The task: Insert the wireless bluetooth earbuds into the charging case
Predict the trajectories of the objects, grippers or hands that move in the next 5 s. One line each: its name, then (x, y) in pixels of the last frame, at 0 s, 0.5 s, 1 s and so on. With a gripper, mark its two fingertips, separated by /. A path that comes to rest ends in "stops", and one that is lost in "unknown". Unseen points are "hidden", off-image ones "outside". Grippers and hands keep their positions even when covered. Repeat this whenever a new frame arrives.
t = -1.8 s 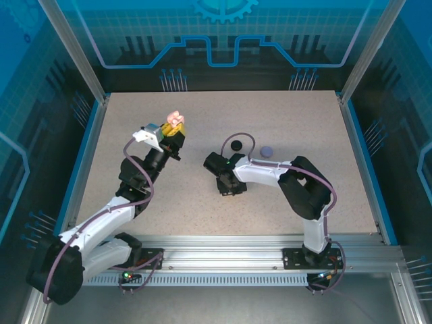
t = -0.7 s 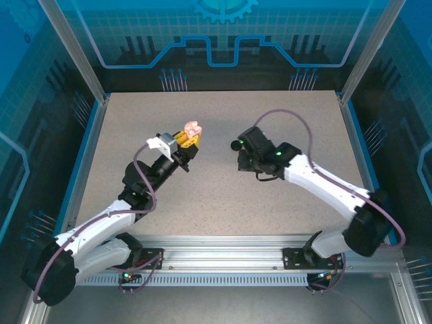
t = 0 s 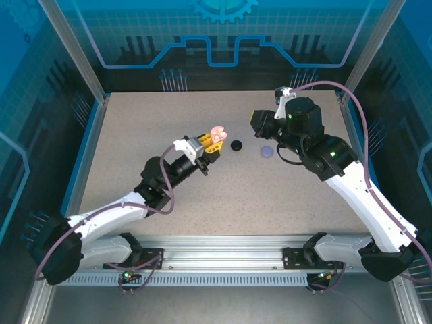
pink charging case: (218, 134) (222, 133) (227, 132) (230, 131) (230, 132) (230, 132) (230, 132) (230, 132) (230, 132) (230, 133) (231, 139)
robot's left gripper: (218, 137)/(221, 141) (227, 134)/(231, 138) (229, 134)/(232, 138) (229, 134)/(233, 138) (229, 134)/(233, 138) (229, 134)/(233, 138) (229, 134)/(233, 138) (230, 135)/(233, 139) (230, 134)/(233, 138) (230, 134)/(233, 138) (230, 142)/(233, 146)
robot's right gripper: (254, 115)/(256, 115) (238, 124)/(240, 124) (236, 124)/(238, 124) (235, 124)/(236, 124) (233, 126)/(235, 126) (234, 127)/(234, 127) (234, 129)/(235, 129) (233, 130)/(235, 130) (230, 122)/(244, 121) (254, 116)/(271, 117) (240, 116)/(258, 117)

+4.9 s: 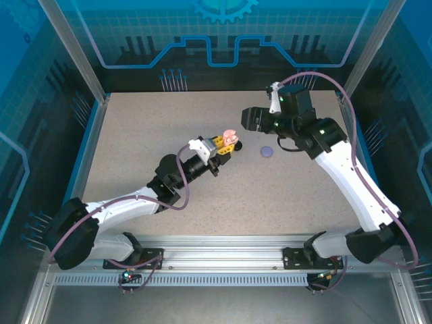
pink charging case: (230, 138) (232, 142) (234, 146) (231, 148) (220, 150) (214, 159) (214, 163) stops
pink earbud: (234, 138) (236, 143) (238, 147) hidden hidden hidden hidden hidden hidden hidden hidden
robot's left gripper: (229, 140)/(233, 144) (231, 146)/(234, 150) (233, 148)/(236, 152) (231, 147)/(234, 150) (213, 151)/(217, 152) (215, 159)/(218, 158) (216, 164)/(219, 163) (198, 164)/(213, 159) (170, 143)/(191, 141) (146, 141)/(171, 144) (143, 155)/(166, 156)
robot's right gripper: (245, 116)/(264, 118) (228, 122)/(246, 122) (228, 132)/(245, 131) (243, 135)/(262, 135) (262, 159)/(280, 162) (266, 170)/(283, 174) (266, 169)/(284, 173) (266, 164)/(285, 169) (280, 153)/(306, 159) (304, 149)/(330, 155) (289, 158)/(314, 159)

